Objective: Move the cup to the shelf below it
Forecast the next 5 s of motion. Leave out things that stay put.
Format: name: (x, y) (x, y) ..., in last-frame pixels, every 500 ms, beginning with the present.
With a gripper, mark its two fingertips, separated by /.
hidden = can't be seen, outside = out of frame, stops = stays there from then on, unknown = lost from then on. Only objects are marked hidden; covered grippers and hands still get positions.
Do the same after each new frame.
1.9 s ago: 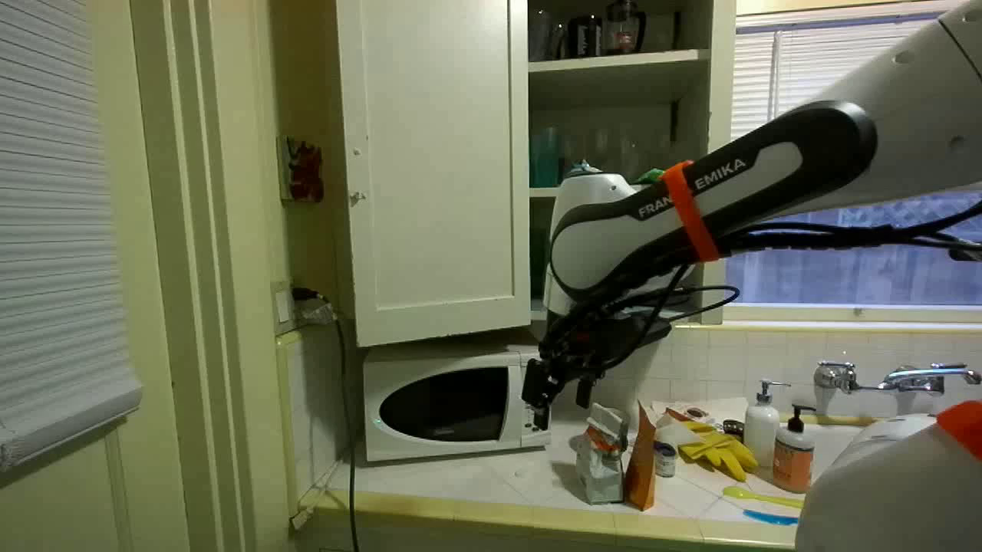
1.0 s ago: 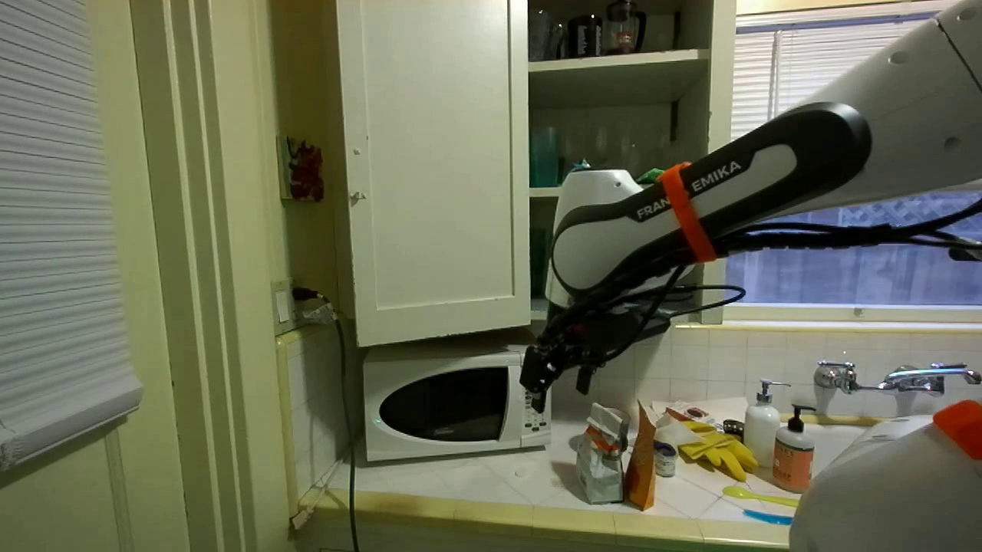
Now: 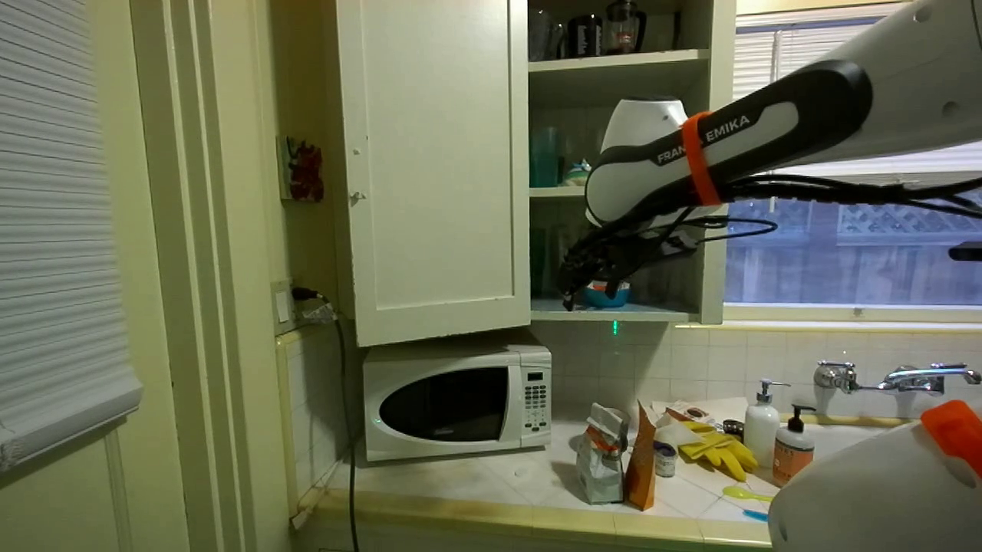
gripper: (608, 297)/(570, 309) (586, 229)/(550, 238) (588, 152)/(552, 162) (594, 151)/(558, 160) (607, 145)/(572, 156) (619, 157)/(584, 168) (596, 168)/(562, 174) (601, 168)/(568, 170) (601, 171)/(568, 172) (596, 175)/(563, 177) (590, 176)/(557, 177)

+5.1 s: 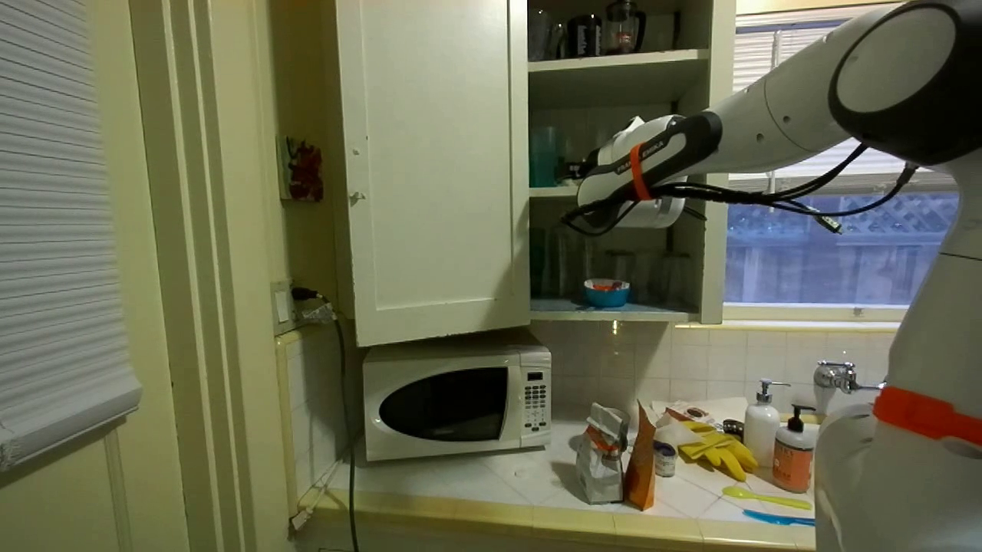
teal plastic cup: (545, 156) (545, 156) (545, 156) (545, 156) (545, 156) (545, 156) (545, 156) (546, 156) (548, 156) (555, 139) (575, 136)
gripper: (589, 177)/(557, 178) (578, 179)/(547, 179) (579, 176)/(547, 177) (579, 179)/(548, 179) (573, 177)/(542, 177) (574, 178)/(543, 178) (566, 181)/(536, 181) (560, 182)/(537, 182) (558, 182)/(536, 182) (558, 164)/(535, 165) (588, 157)/(564, 157)

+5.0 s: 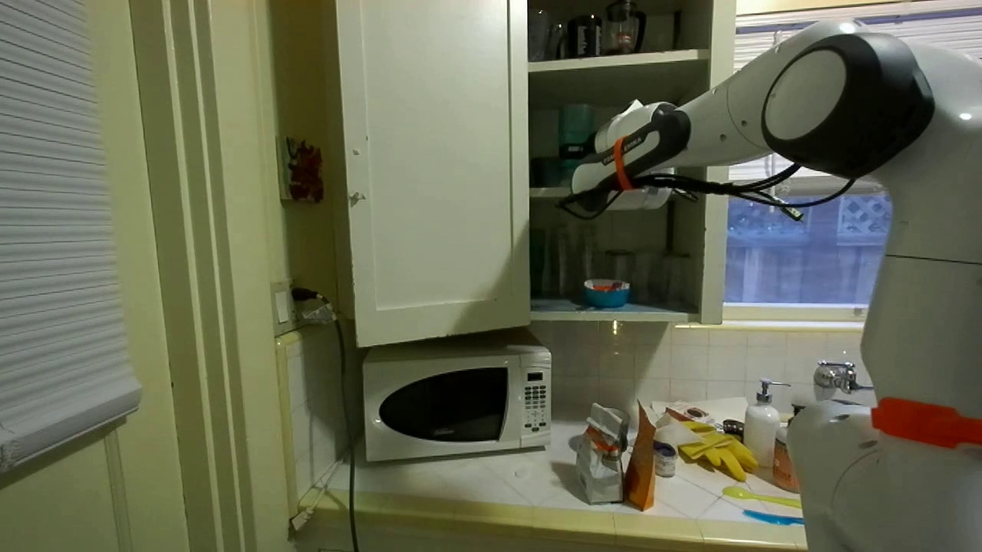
teal plastic cup: (575, 136) (592, 141) (568, 133) hidden hidden hidden hidden hidden (551, 268) (556, 266) (560, 265)
gripper: (588, 157)/(564, 157) (608, 157)/(582, 158) (579, 157)/(551, 157) (590, 195)/(559, 190) (616, 237)/(583, 229) (623, 273)/(592, 268) (617, 278)/(587, 274) (608, 285)/(578, 282) (604, 300)/(575, 301) (589, 295)/(562, 298) (587, 290)/(559, 292)

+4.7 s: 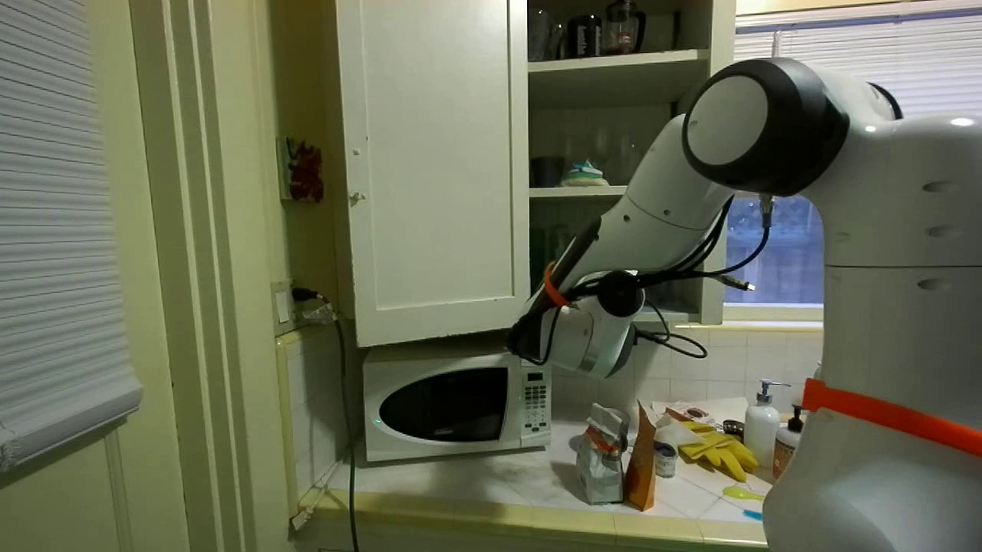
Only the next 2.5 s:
gripper: (588, 295)/(561, 298) (588, 286)/(562, 288) (580, 291)/(554, 293) (576, 294)/(551, 297) (573, 297)/(547, 301) (571, 300)/(539, 305)

